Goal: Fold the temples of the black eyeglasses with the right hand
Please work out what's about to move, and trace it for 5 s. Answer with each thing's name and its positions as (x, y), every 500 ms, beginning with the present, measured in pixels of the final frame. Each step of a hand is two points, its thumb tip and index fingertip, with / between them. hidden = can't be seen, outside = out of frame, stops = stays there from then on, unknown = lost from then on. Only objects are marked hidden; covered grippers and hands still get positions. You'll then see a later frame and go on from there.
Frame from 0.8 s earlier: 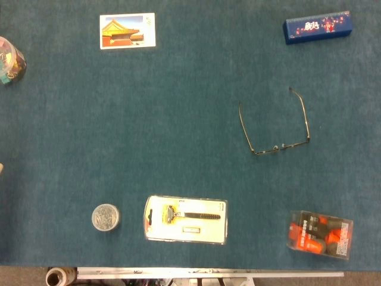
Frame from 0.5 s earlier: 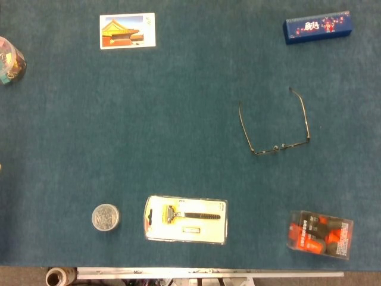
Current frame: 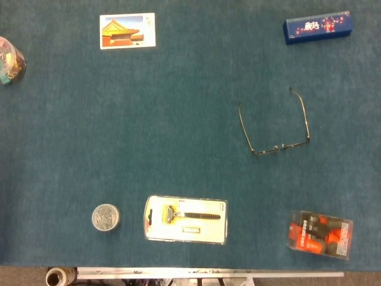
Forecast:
black eyeglasses: (276, 130) (276, 130) (276, 130) (276, 130) (276, 130) (279, 139) (283, 149) (288, 157) stops
right robot hand: outside (374, 131)/(370, 77) (336, 123)/(321, 74) (309, 132)/(289, 86) (298, 138)/(276, 94) (296, 148)/(272, 103) (295, 155)/(268, 111) (295, 153)/(269, 108) (304, 138)/(283, 89) (341, 120)/(327, 66) (334, 128)/(320, 76)

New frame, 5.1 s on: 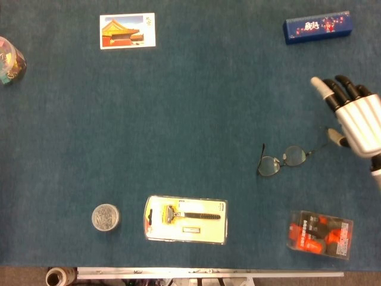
black eyeglasses: (287, 157) (283, 161) (289, 163) (294, 162) (296, 161) stops
right robot hand: (329, 131)/(313, 80) (299, 153)/(277, 107) (292, 155)/(270, 118) (295, 150)/(272, 109) (292, 148)/(269, 104) (277, 153)/(251, 112) (266, 159)/(235, 119) (280, 155)/(254, 114) (293, 155)/(268, 114) (301, 154)/(278, 111) (323, 145)/(305, 98)

